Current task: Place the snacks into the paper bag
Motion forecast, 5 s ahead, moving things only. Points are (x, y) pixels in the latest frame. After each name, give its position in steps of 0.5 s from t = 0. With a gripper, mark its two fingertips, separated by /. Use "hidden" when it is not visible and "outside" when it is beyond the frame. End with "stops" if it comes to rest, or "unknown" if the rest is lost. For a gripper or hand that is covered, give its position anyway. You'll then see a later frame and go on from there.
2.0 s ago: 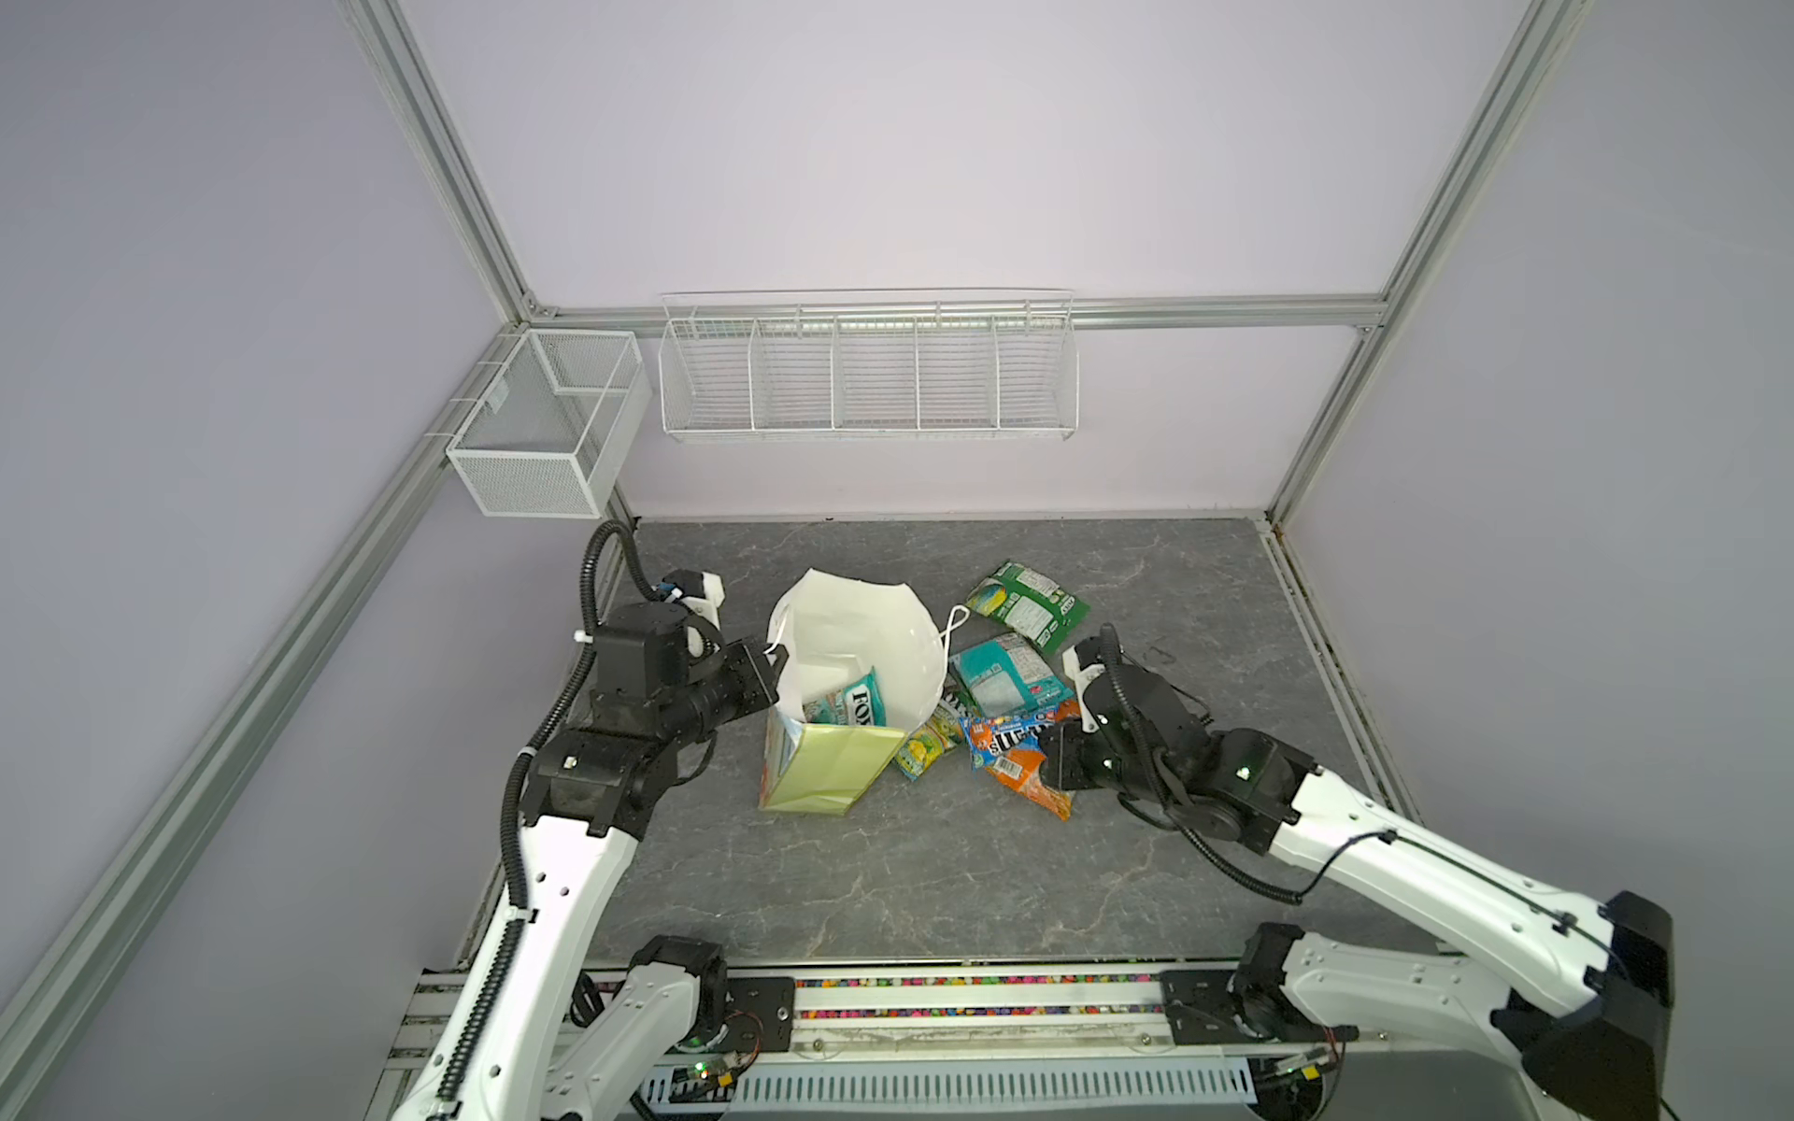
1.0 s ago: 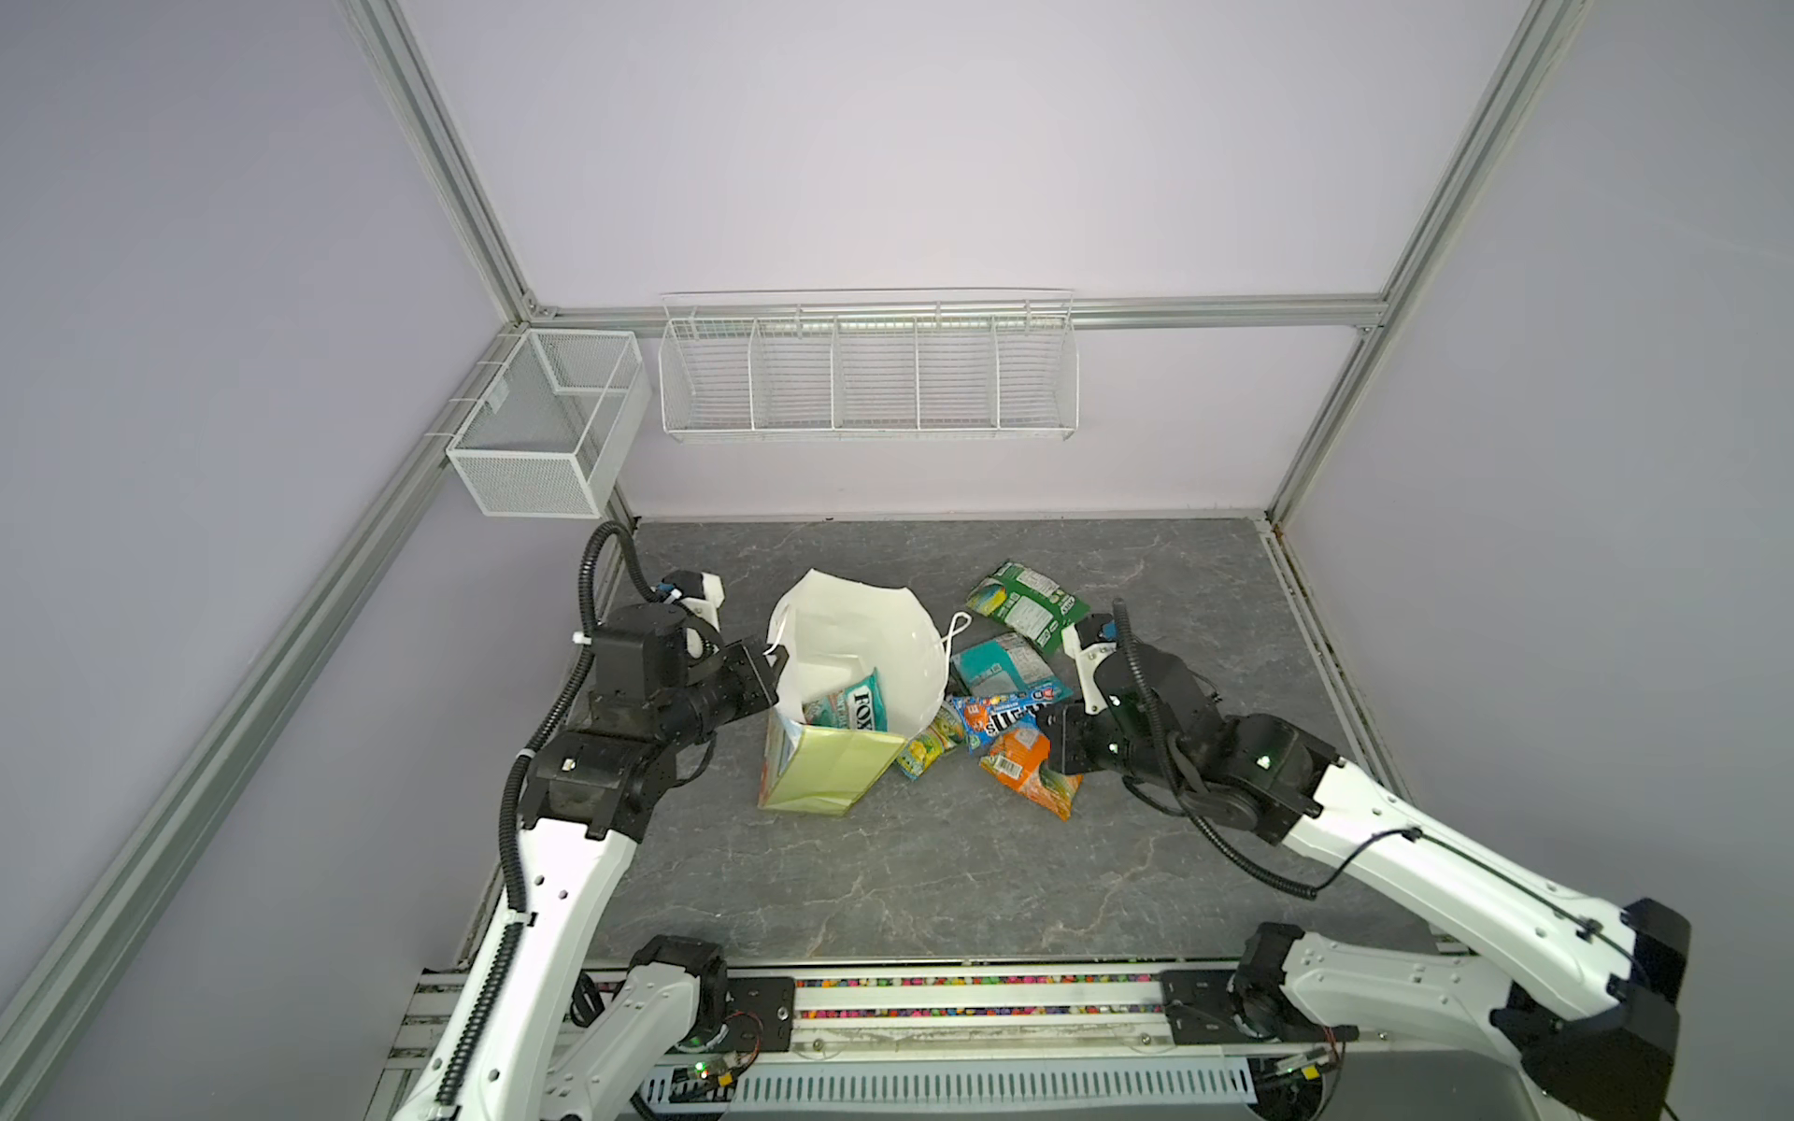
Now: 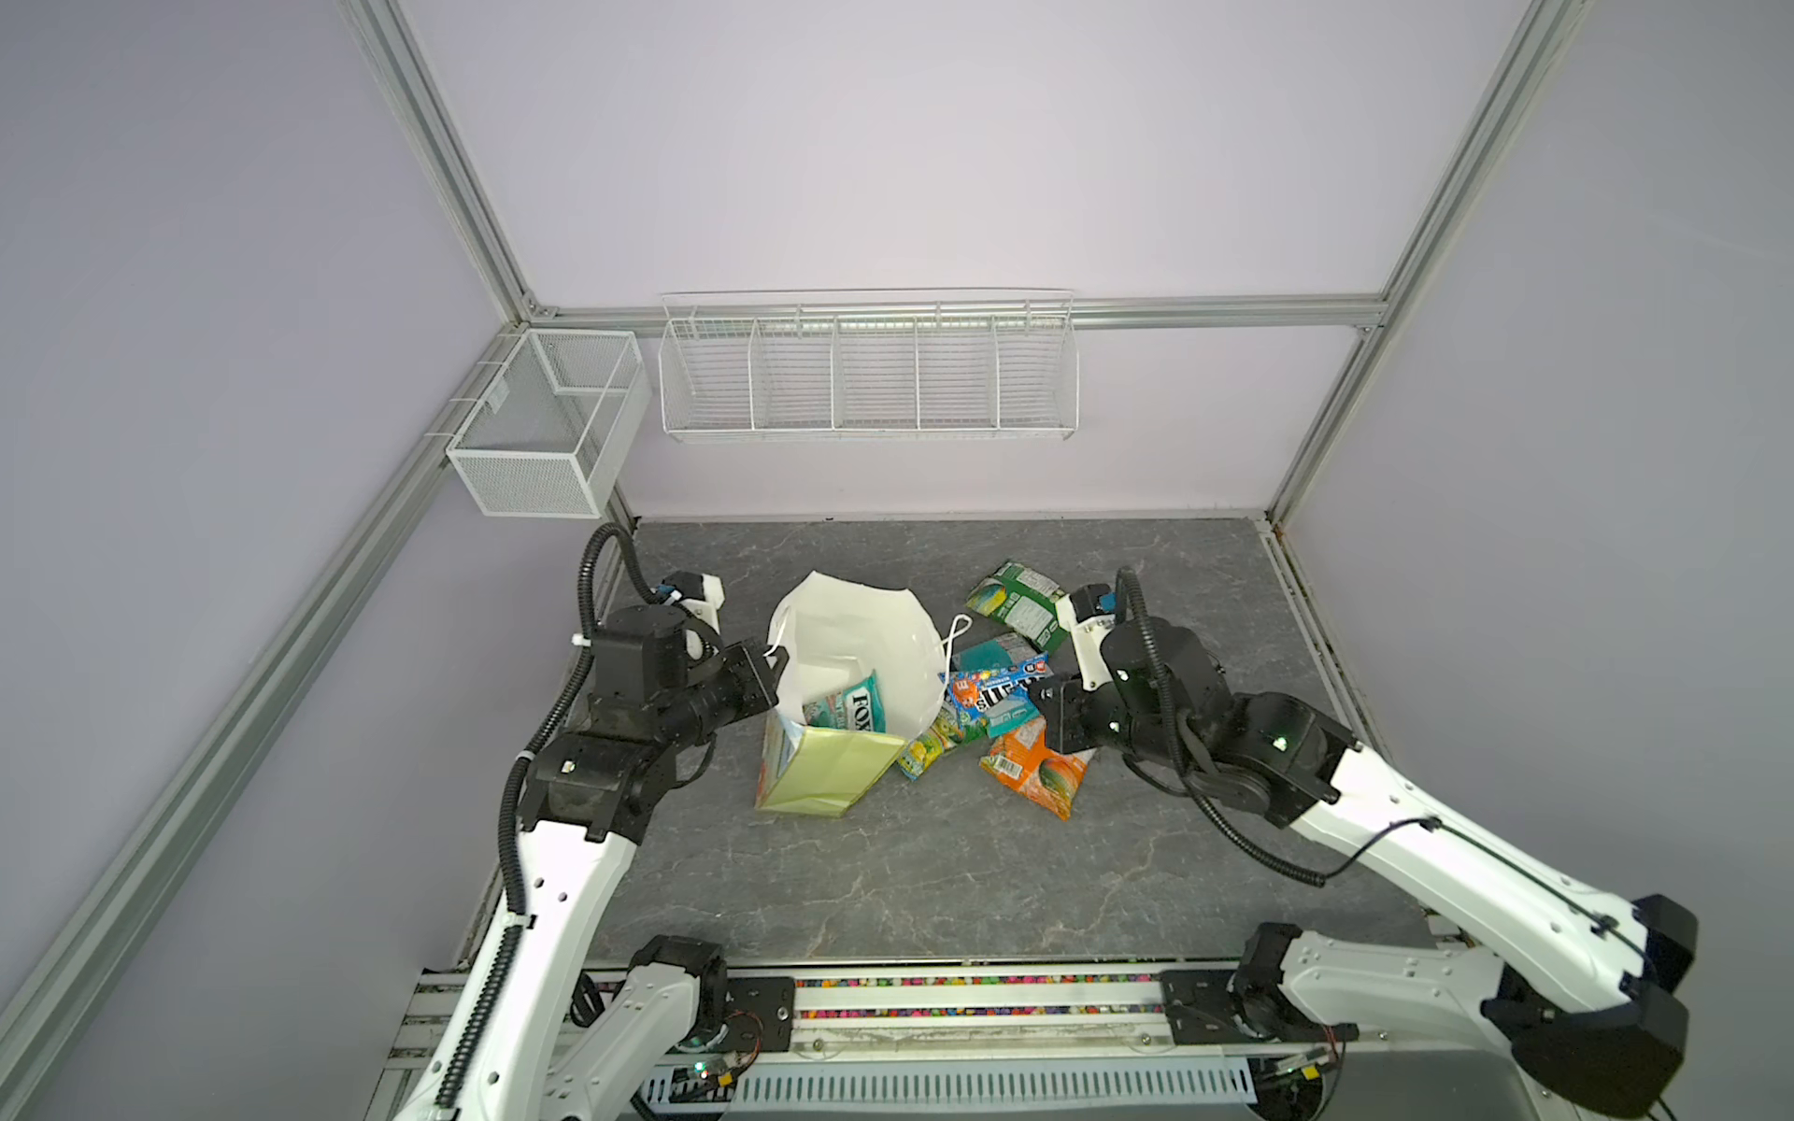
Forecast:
blue candy packet: (1001, 684) (997, 672) (995, 661) (995, 651) (992, 638) (976, 629) (952, 633) (927, 638) (917, 645) (911, 653) (903, 659)
right gripper: (1026, 684)/(1026, 692) (1024, 674)/(1024, 683) (1026, 662)/(1026, 670) (1030, 651)/(1030, 659) (1029, 637)/(1029, 645) (1009, 626)/(1009, 635) (981, 633)/(981, 642) (953, 640)/(953, 649) (937, 646)/(937, 654) (924, 651)/(924, 660) (911, 656)/(911, 664)

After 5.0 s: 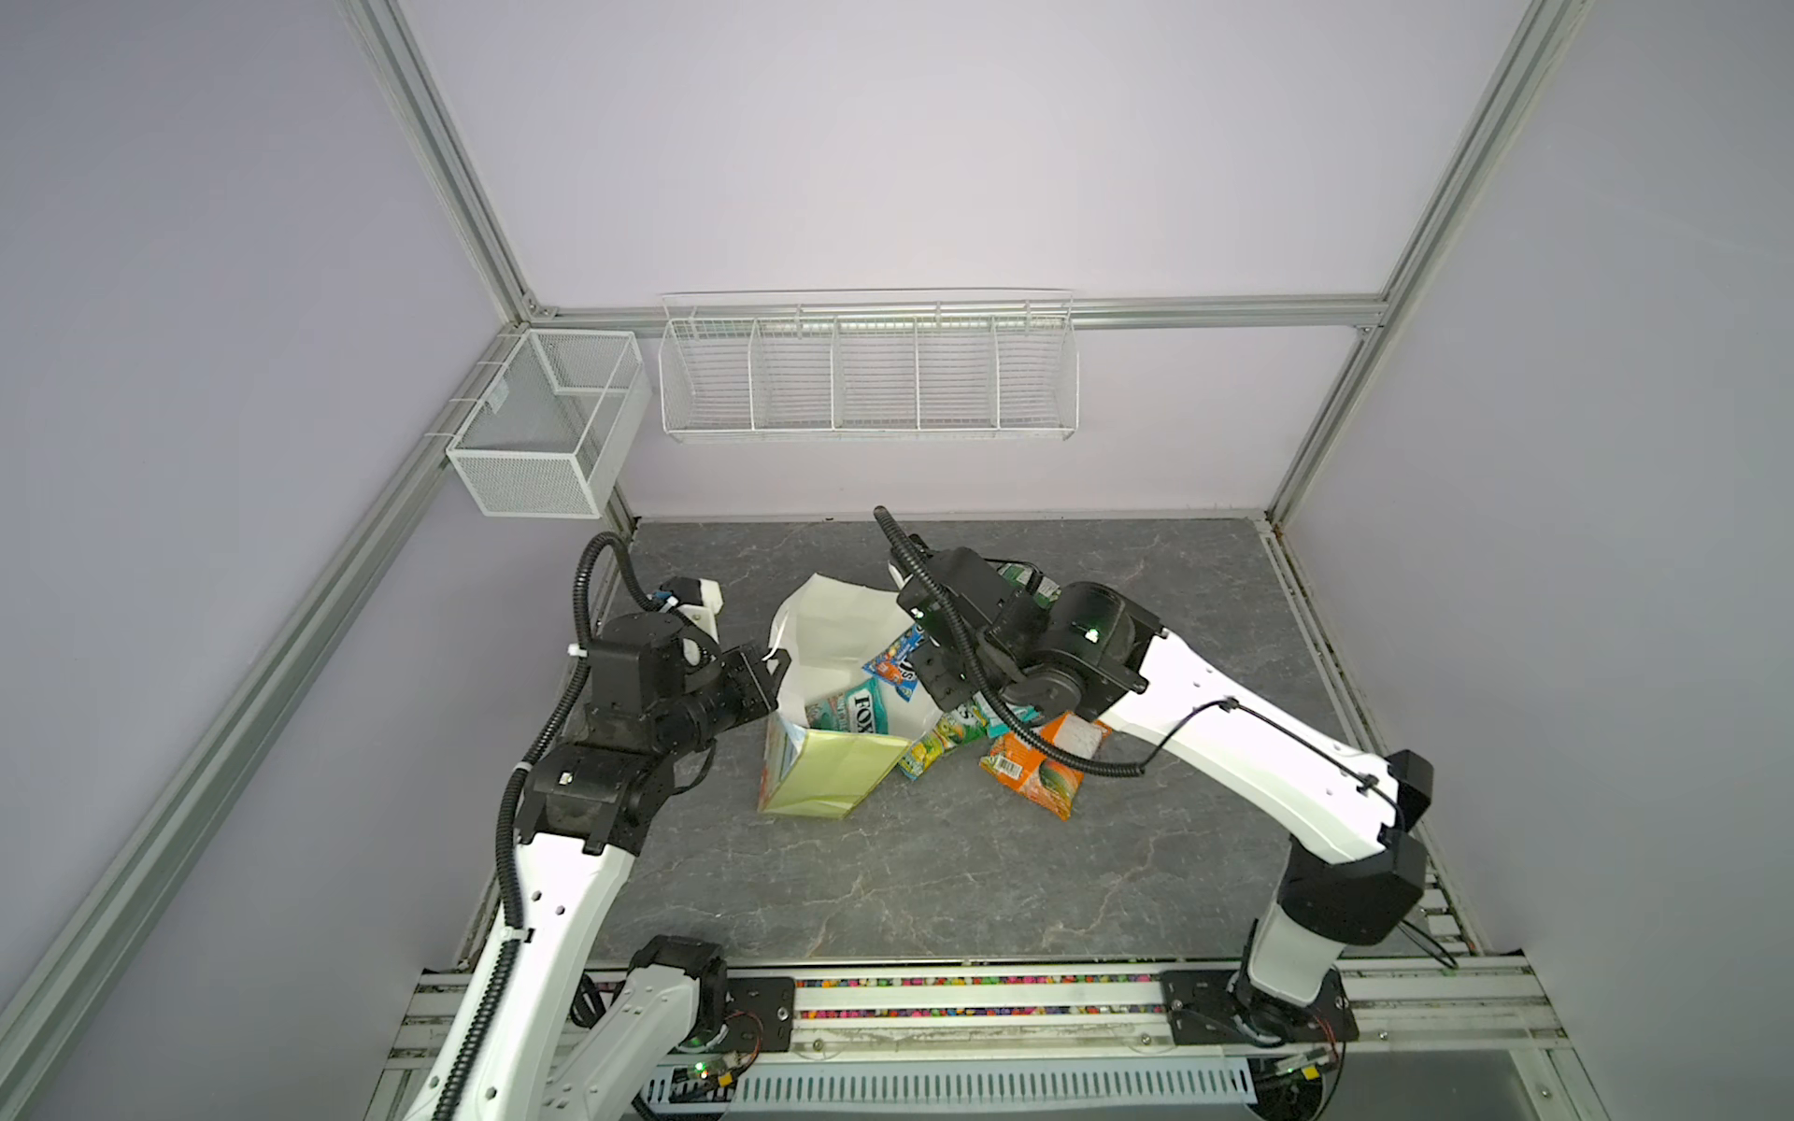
blue candy packet: (903, 659) (894, 667) (889, 673) (879, 682) (886, 712) hidden hidden hidden hidden hidden hidden
right gripper: (911, 656)/(911, 664) (900, 659)/(900, 667) (894, 661)/(894, 670) (887, 666)/(894, 681) (883, 664)/(903, 703) (886, 665)/(906, 704) (901, 671)/(924, 707) (931, 674)/(951, 710) (981, 668)/(995, 704) (1007, 671)/(1022, 706) (1033, 674)/(1049, 708)

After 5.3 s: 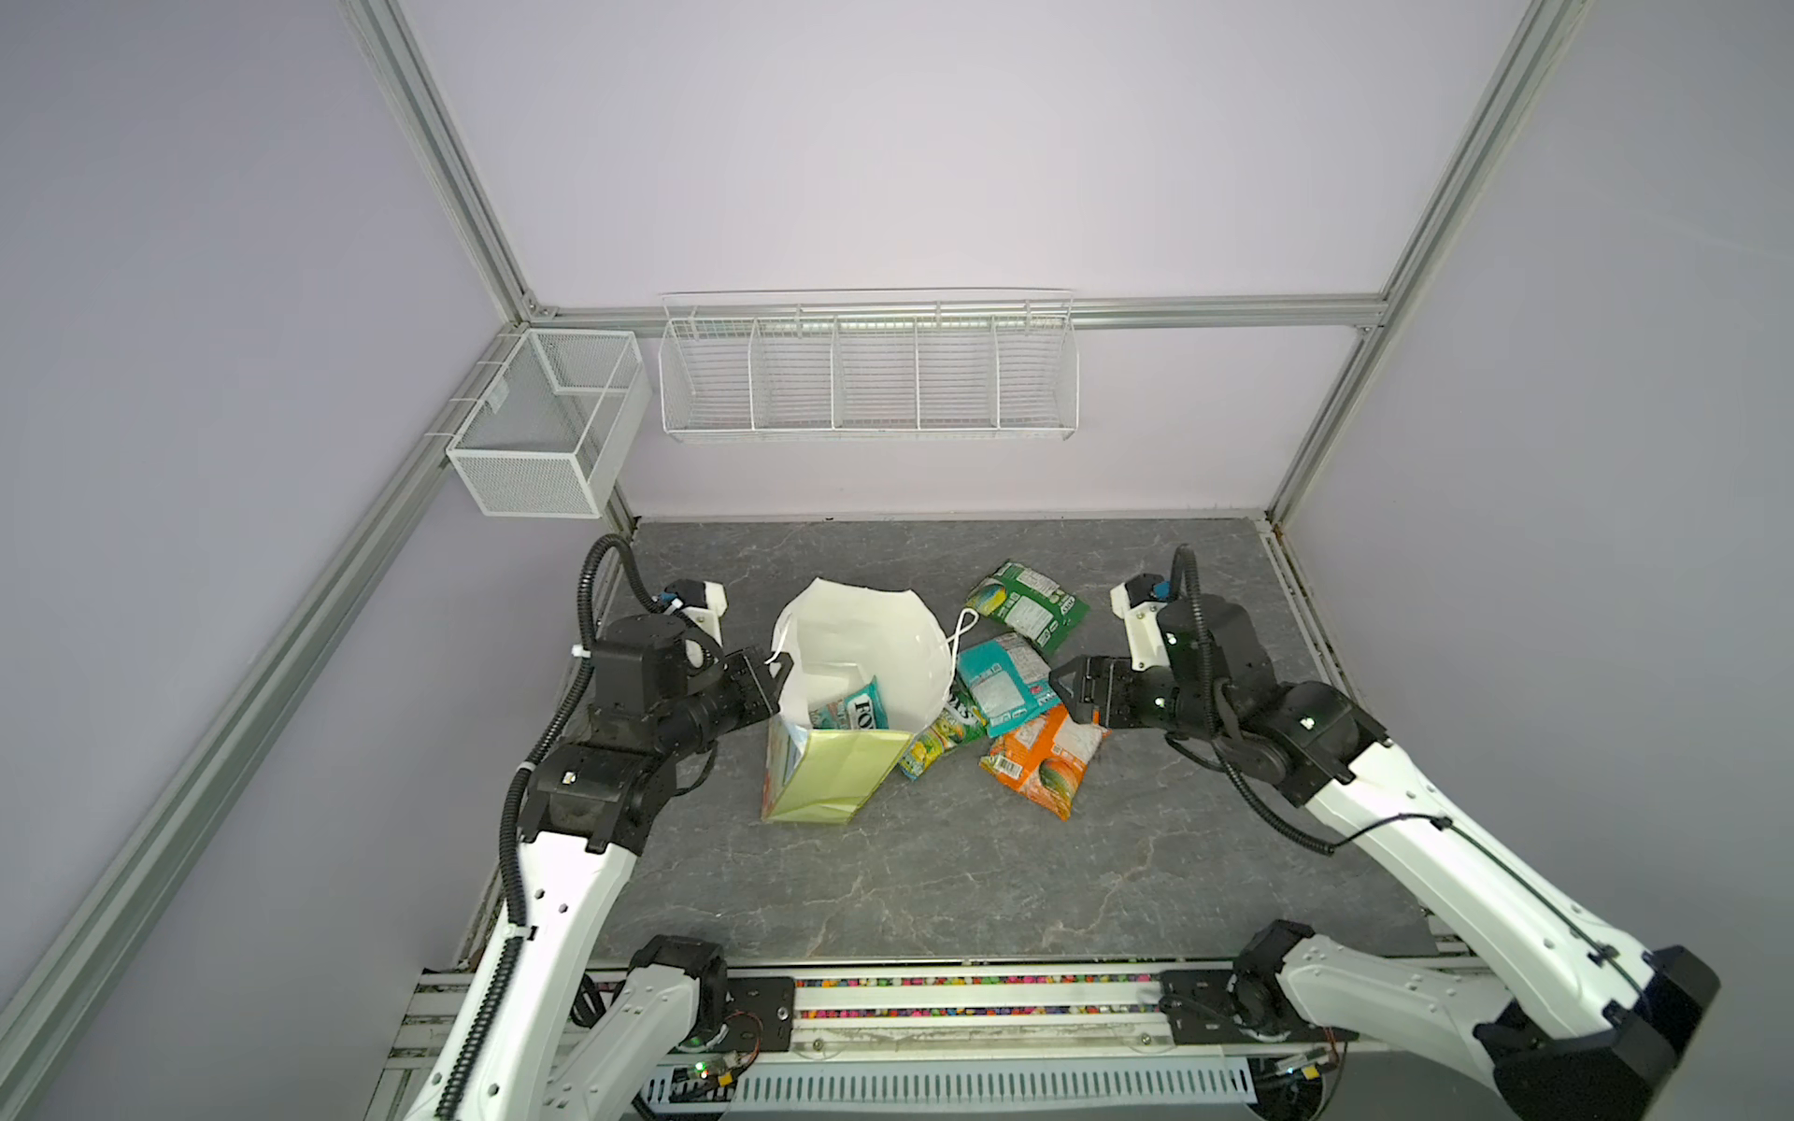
right gripper: (1048, 675)/(1065, 709) (1062, 689)/(1080, 719) (1072, 707)/(1092, 734) (1072, 726)/(1095, 749) (1068, 738)/(1094, 761) (1060, 736)/(1088, 762) (1048, 726)/(1074, 757) (1046, 734)/(1065, 757) (1051, 743)/(1060, 751) (1065, 736)/(1072, 745) (1079, 730)/(1085, 738)

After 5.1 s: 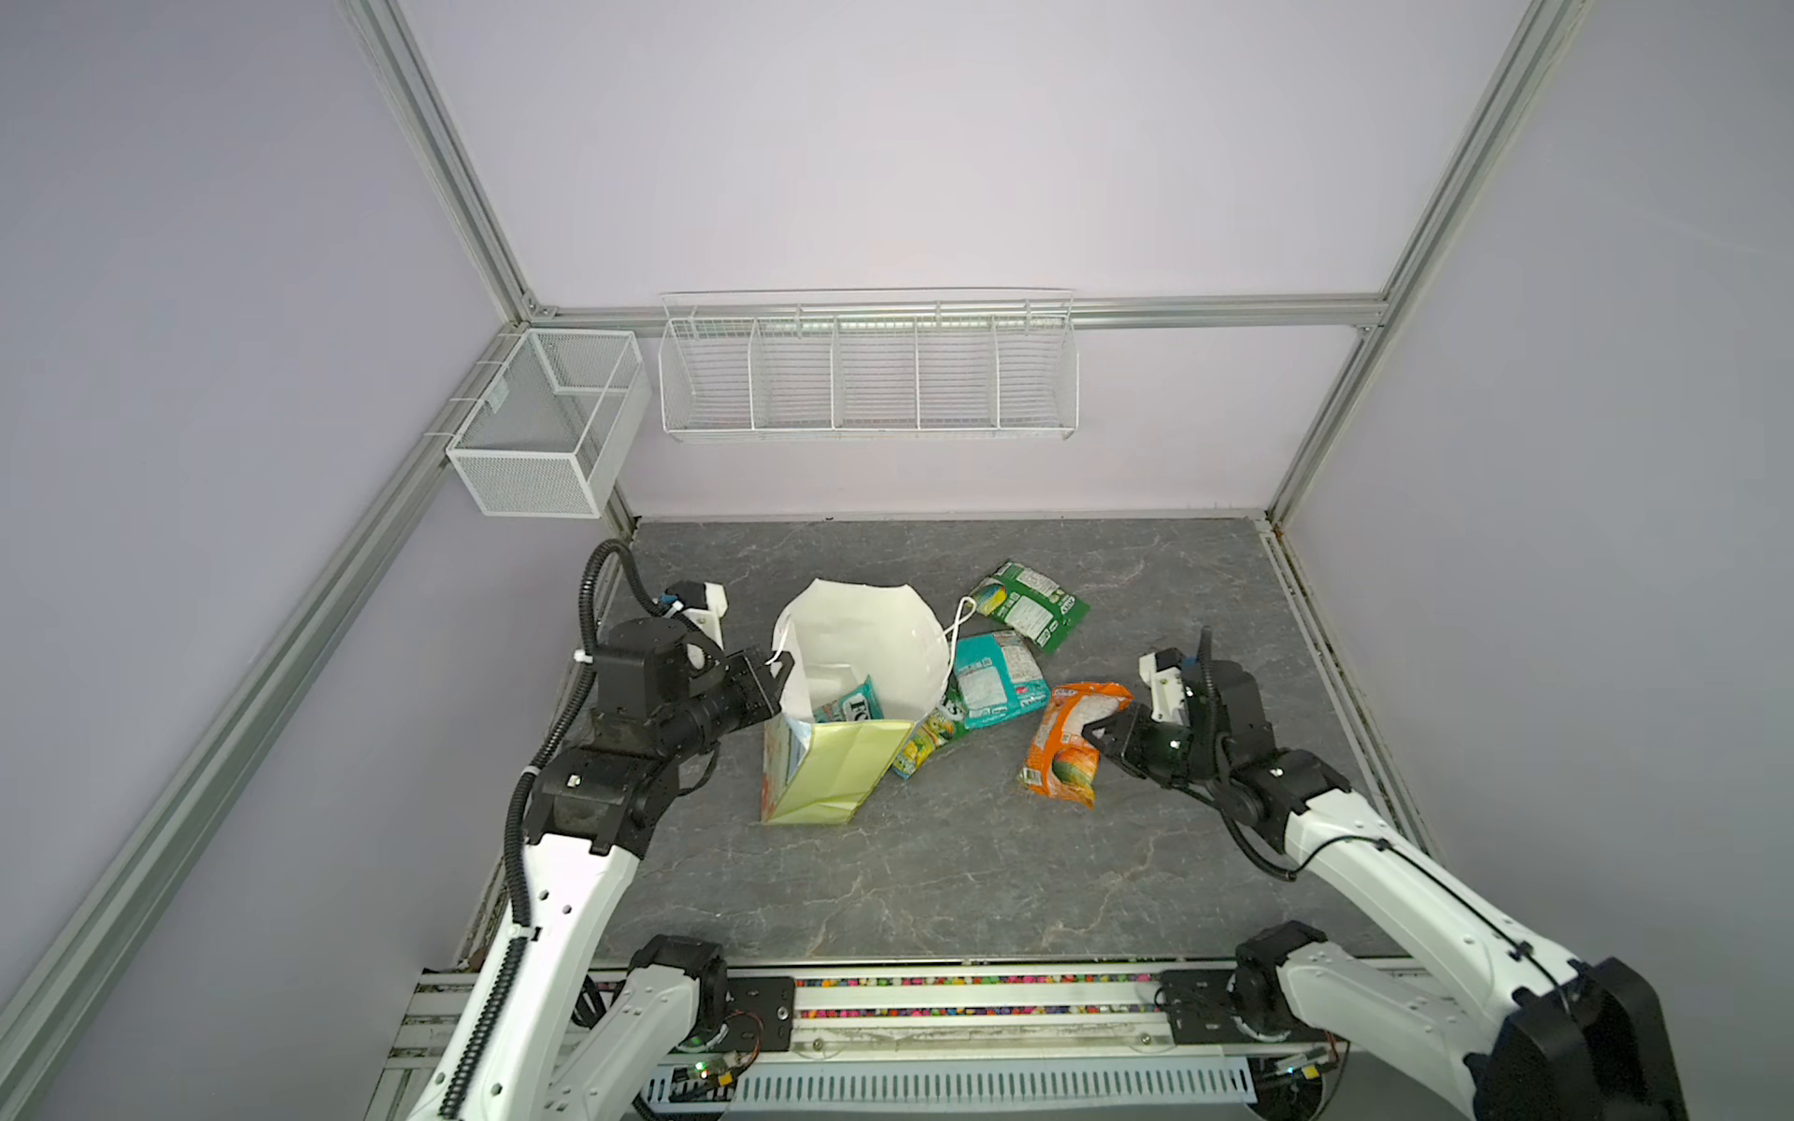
orange snack bag: (1074, 740) (1079, 729) (1079, 712) (1079, 699) (1075, 677) (1068, 654) (1056, 633) (1039, 616) (1007, 615) (966, 624) (933, 636)
right gripper: (1082, 729)/(1088, 737) (1088, 720)/(1093, 729) (1085, 703)/(1090, 712) (1084, 691)/(1090, 700) (1082, 671)/(1088, 680) (1080, 652)/(1085, 661) (1070, 634)/(1074, 642) (1056, 619)/(1059, 627) (1022, 618)/(1025, 626) (975, 623)/(978, 631) (941, 633)/(944, 642)

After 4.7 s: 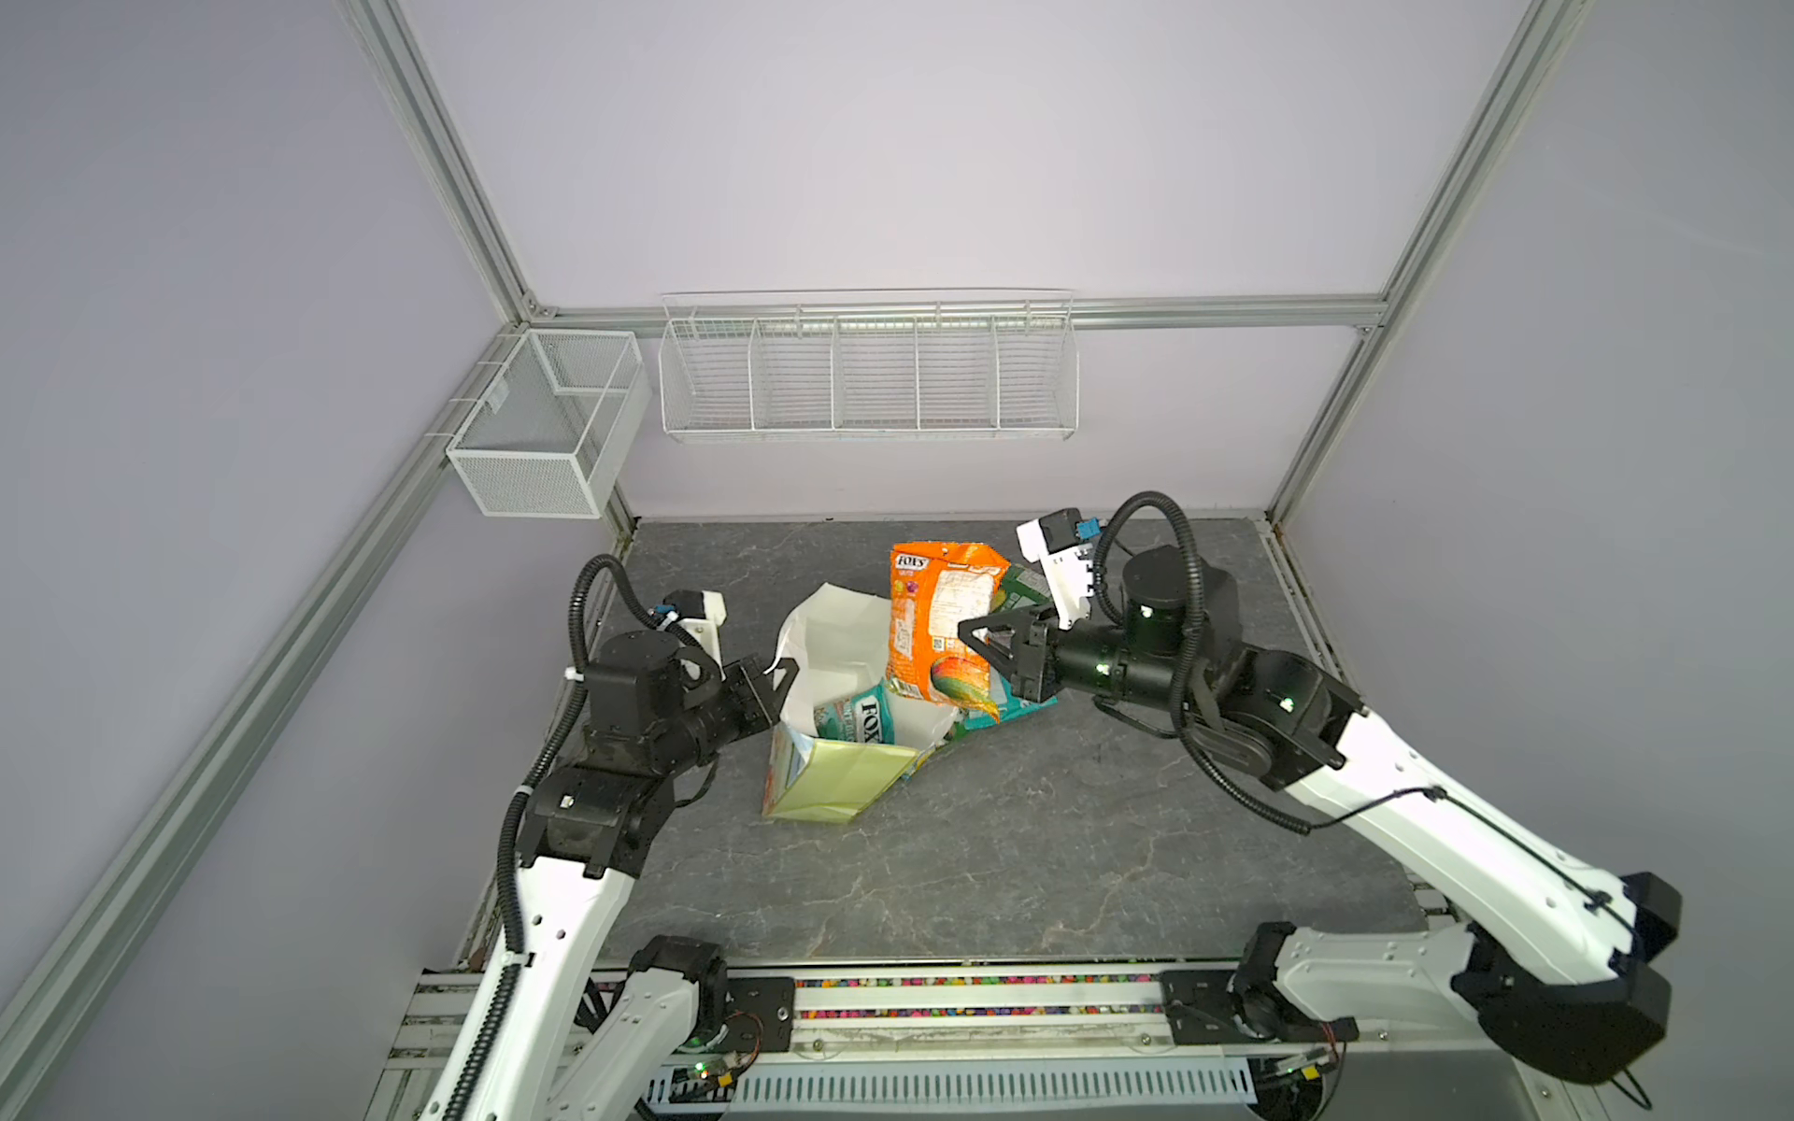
orange snack bag: (950, 628) (922, 642) (906, 655) (896, 662) (886, 664) (878, 666) (872, 672) (852, 702) (845, 717) stops
right gripper: (956, 625)/(959, 633) (931, 639)/(933, 647) (912, 649)/(914, 658) (902, 657)/(904, 665) (892, 659)/(895, 667) (884, 661)/(886, 669) (878, 667)/(881, 675) (864, 665)/(868, 681) (865, 660)/(870, 678) (895, 652)/(903, 671) (958, 642)/(969, 666)

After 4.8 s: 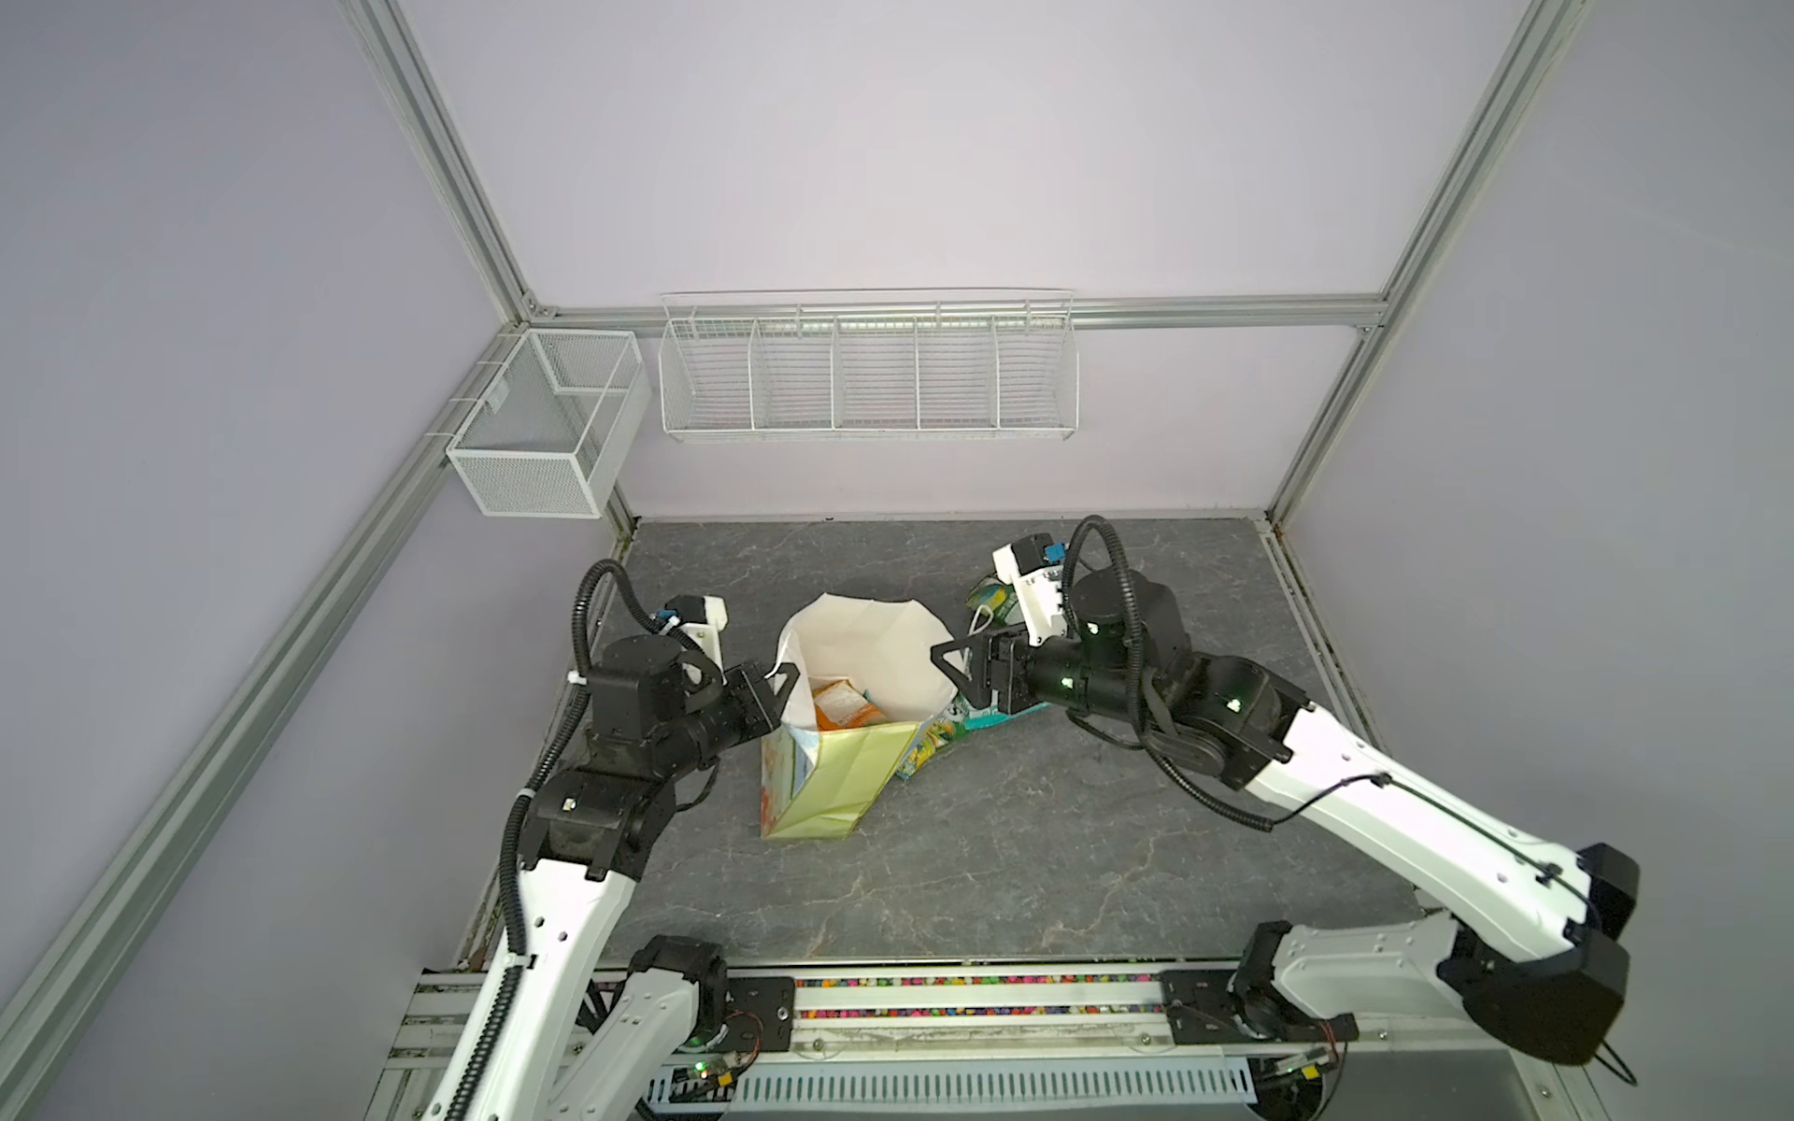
right gripper: (931, 647)/(942, 670) (998, 633)/(1009, 661) (1029, 653)/(1046, 684) (1043, 681)/(1061, 712) (1054, 702)/(1076, 732) (1065, 709)/(1088, 737) (1062, 709)/(1087, 740) (1053, 708)/(1076, 742) (1044, 696)/(1064, 735) (1036, 676)/(1048, 717) (1033, 682)/(1044, 714)

